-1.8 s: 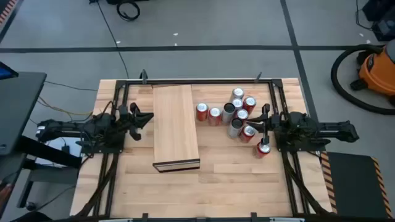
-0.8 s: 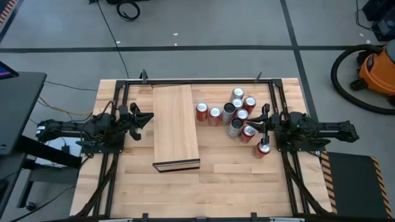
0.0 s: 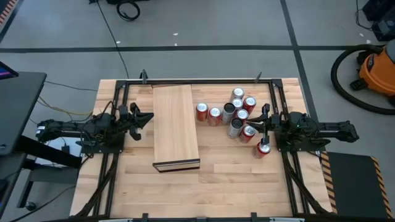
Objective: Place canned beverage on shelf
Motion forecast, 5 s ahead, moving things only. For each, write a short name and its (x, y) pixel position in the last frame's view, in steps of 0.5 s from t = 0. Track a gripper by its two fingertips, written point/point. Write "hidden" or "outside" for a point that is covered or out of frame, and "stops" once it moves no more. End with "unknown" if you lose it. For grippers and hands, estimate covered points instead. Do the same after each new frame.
robot's left gripper: (155, 115)/(155, 116) (155, 115)/(155, 116) (155, 115)/(155, 116) (153, 111)/(153, 112) (162, 115)/(161, 116) (183, 115)/(185, 120) (198, 103)/(199, 114) (206, 100)/(208, 111) (206, 96)/(206, 108) (205, 94)/(207, 109) (202, 100)/(203, 114)
robot's right gripper: (246, 122)/(246, 120) (246, 122)/(246, 120) (246, 122)/(246, 120) (247, 121)/(247, 119) (251, 113)/(251, 111) (248, 113)/(249, 111) (243, 123)/(243, 120) (241, 132)/(241, 127) (241, 130)/(241, 125) stops

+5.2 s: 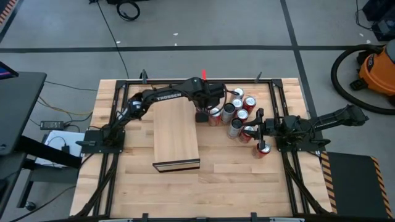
red soda can: (202, 112) (202, 112) (202, 110) (209, 100) (193, 90) (182, 85) (170, 89) (159, 88) stops
robot's left gripper: (203, 100)/(203, 114) (203, 104)/(203, 116) (203, 102)/(203, 113) (205, 91)/(207, 103) (184, 80)/(188, 92) (175, 73)/(180, 84) (167, 80)/(172, 92) (152, 82)/(158, 93) (156, 80)/(161, 92) (160, 76)/(165, 90) (163, 72)/(166, 88)

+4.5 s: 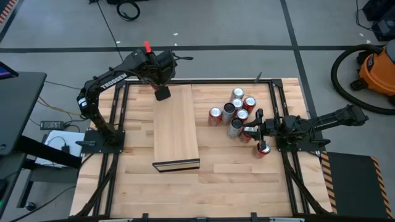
robot's left gripper: (160, 76)/(165, 90) (163, 72)/(166, 88) (188, 77)/(192, 94) (208, 96)/(210, 112) (213, 95)/(216, 109) (209, 97)/(213, 111) (208, 102)/(212, 116) (208, 98)/(213, 112) (216, 102)/(216, 117) (216, 102)/(214, 117) (213, 105)/(213, 117)

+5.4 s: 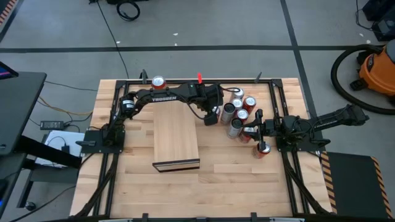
robot's left gripper: (212, 106)/(215, 116) (211, 105)/(215, 116) (214, 100)/(218, 114) (216, 103)/(214, 117) (216, 103)/(215, 116) (216, 104)/(214, 118) (218, 99)/(217, 113) (214, 99)/(215, 111) (218, 97)/(217, 111) (215, 99)/(216, 114) (213, 99)/(215, 114)

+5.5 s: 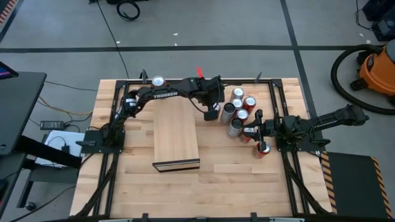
red soda can: (214, 112) (214, 112) (214, 112) (214, 112) (206, 100) (191, 85) (186, 83) (185, 84) stops
robot's left gripper: (215, 99)/(217, 114) (215, 102)/(216, 117) (216, 106)/(216, 119) (216, 106)/(216, 117) (206, 94)/(208, 106) (190, 78)/(194, 90) (184, 76)/(188, 87) (185, 78)/(189, 89) (181, 75)/(186, 89) (185, 66)/(191, 81) (195, 70)/(199, 86)

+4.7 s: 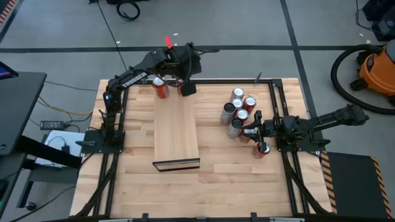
robot's left gripper: (190, 68)/(194, 84) (199, 71)/(202, 87) (214, 86)/(217, 102) (219, 90)/(221, 106) (226, 100)/(228, 115) (233, 94)/(235, 109) (228, 91)/(231, 106) (225, 89)/(230, 103) (228, 94)/(228, 108) (230, 98)/(230, 112) (229, 102)/(229, 115)

